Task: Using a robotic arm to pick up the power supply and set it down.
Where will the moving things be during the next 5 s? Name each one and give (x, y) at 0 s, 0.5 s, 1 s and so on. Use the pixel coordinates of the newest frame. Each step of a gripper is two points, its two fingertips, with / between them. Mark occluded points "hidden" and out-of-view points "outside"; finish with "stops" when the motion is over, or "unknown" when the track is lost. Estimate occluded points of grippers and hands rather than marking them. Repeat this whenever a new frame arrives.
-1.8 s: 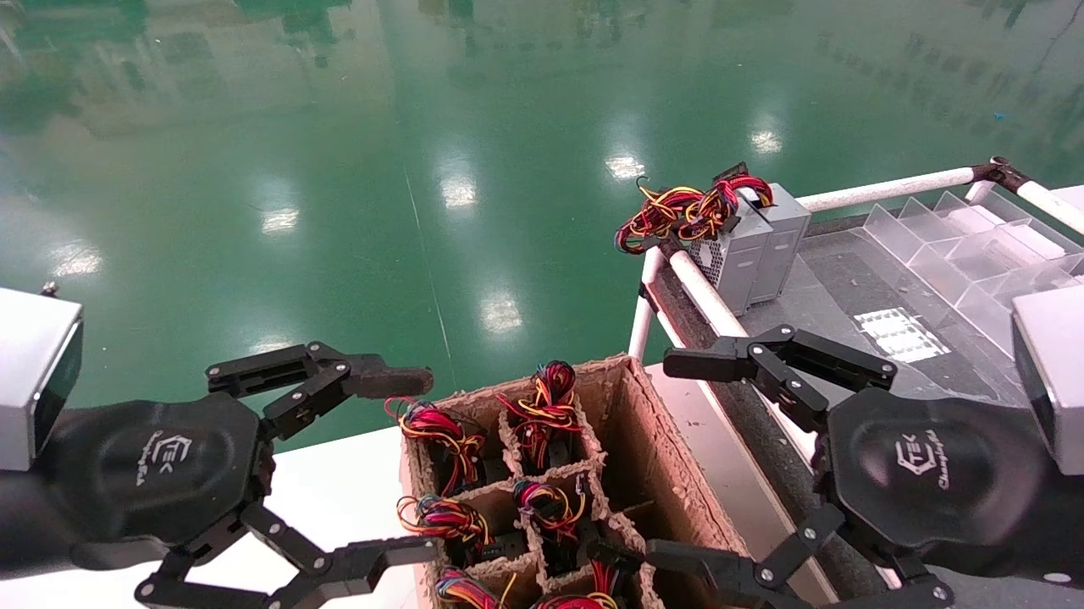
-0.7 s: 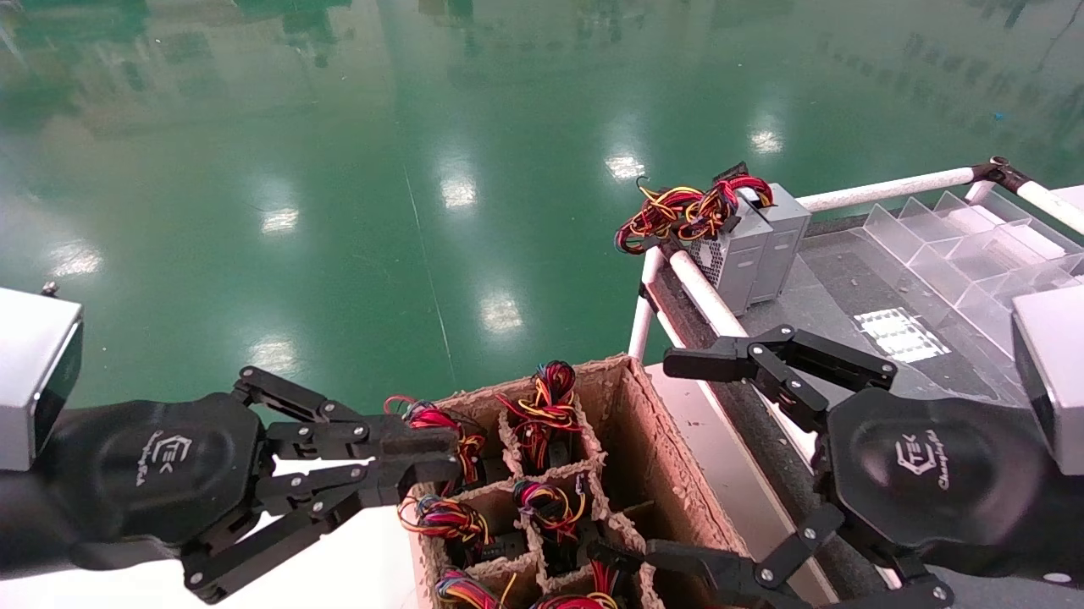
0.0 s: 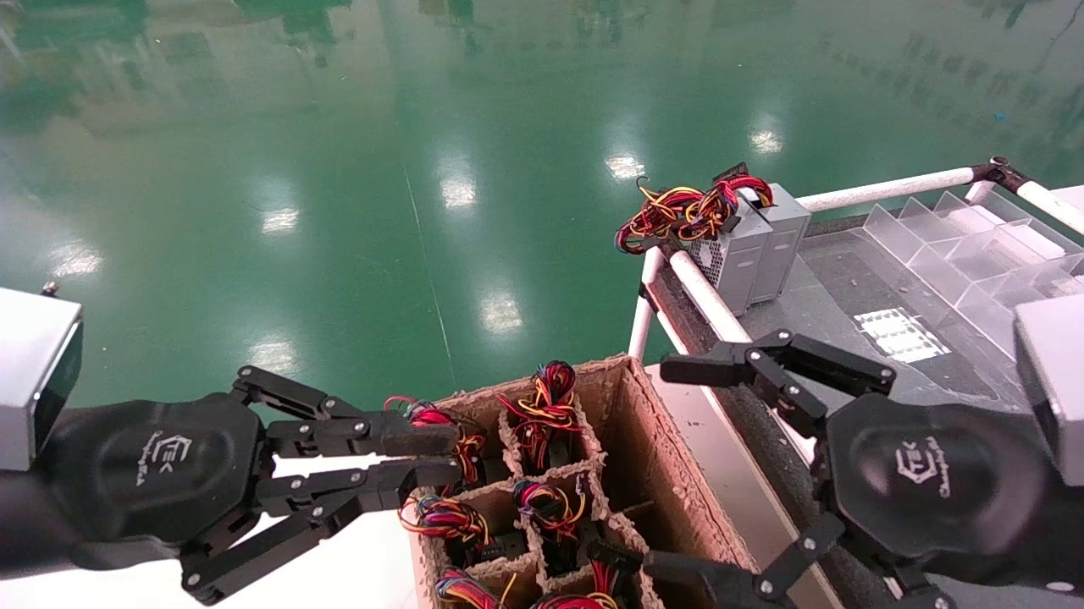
grey power supply with colored cables: hidden hidden hidden hidden hidden hidden hidden hidden (678, 566) (662, 451) (691, 345)
robot's left gripper: (460, 467)/(460, 451) (455, 495)/(456, 426) (437, 539)/(441, 394) (422, 564)/(429, 379) stops
robot's right gripper: (655, 532)/(667, 384) (668, 531)/(678, 407) outside/(677, 540) outside/(692, 580) outside/(702, 603) outside outside outside (673, 498)/(674, 487) (667, 348)/(670, 338) (709, 223)/(714, 214)

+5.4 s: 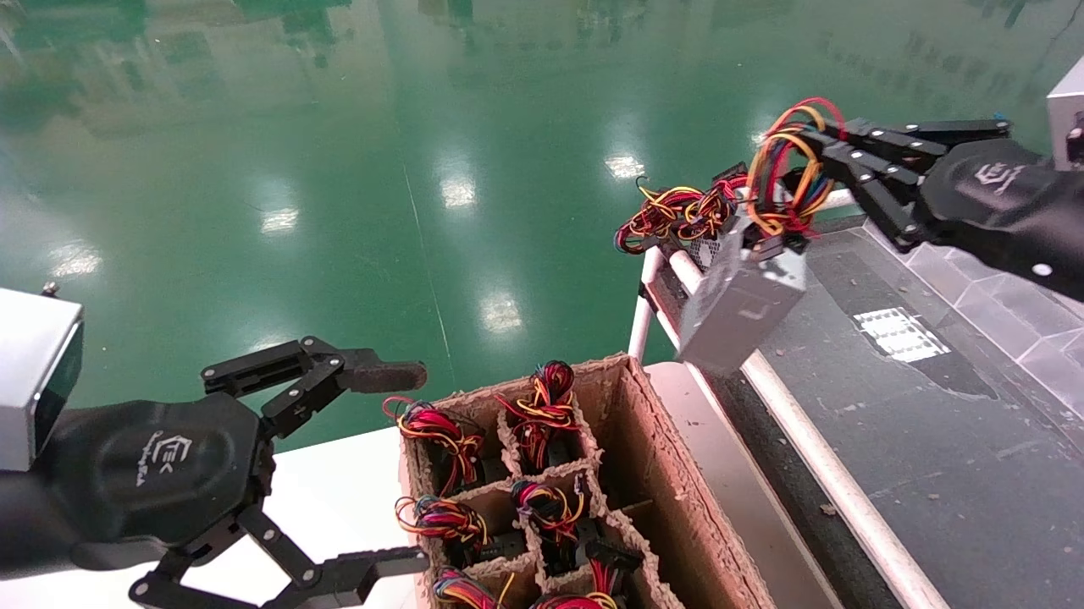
grey power supply with colored cables: (754, 271) (820, 276) (825, 267) (838, 249) (827, 249) (829, 235) (833, 229) (827, 227) (818, 213) (813, 219) (818, 238)
robot's right gripper: (791, 162)/(798, 155) (864, 164)/(871, 159) (872, 157)/(878, 153) (877, 145)/(883, 140) (863, 141)/(870, 137) (865, 123)/(872, 119) (859, 123)/(866, 119) (832, 123)/(838, 119) (804, 106)/(810, 102) (798, 127)/(804, 124) (811, 151)/(816, 148)

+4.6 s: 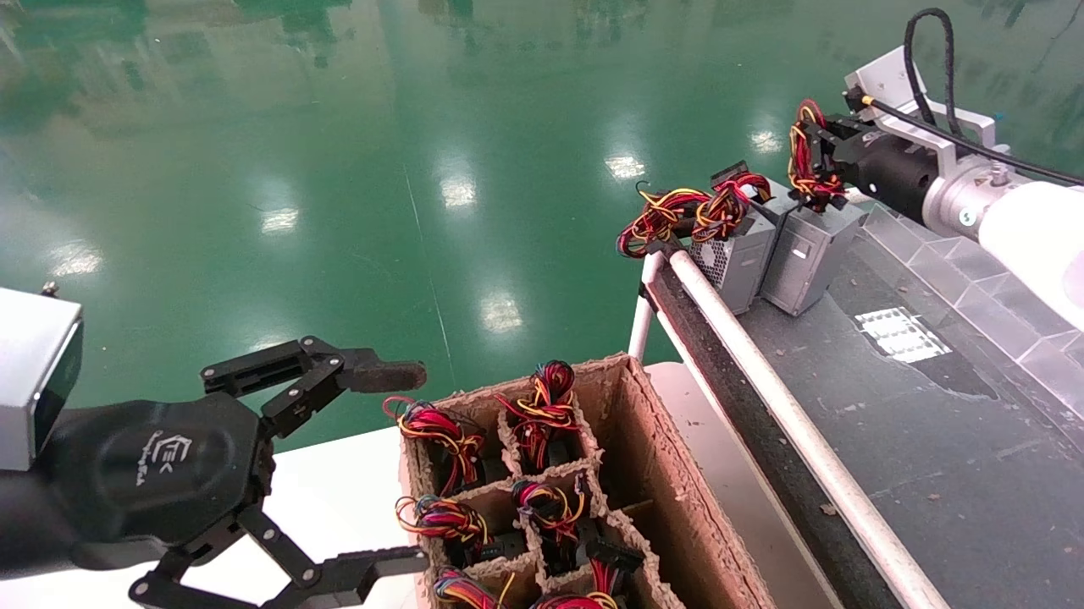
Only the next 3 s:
robot's right gripper: (800, 135)/(806, 131) (813, 151)/(819, 148) (834, 139)/(846, 133) (880, 75)/(919, 65) outside outside outside

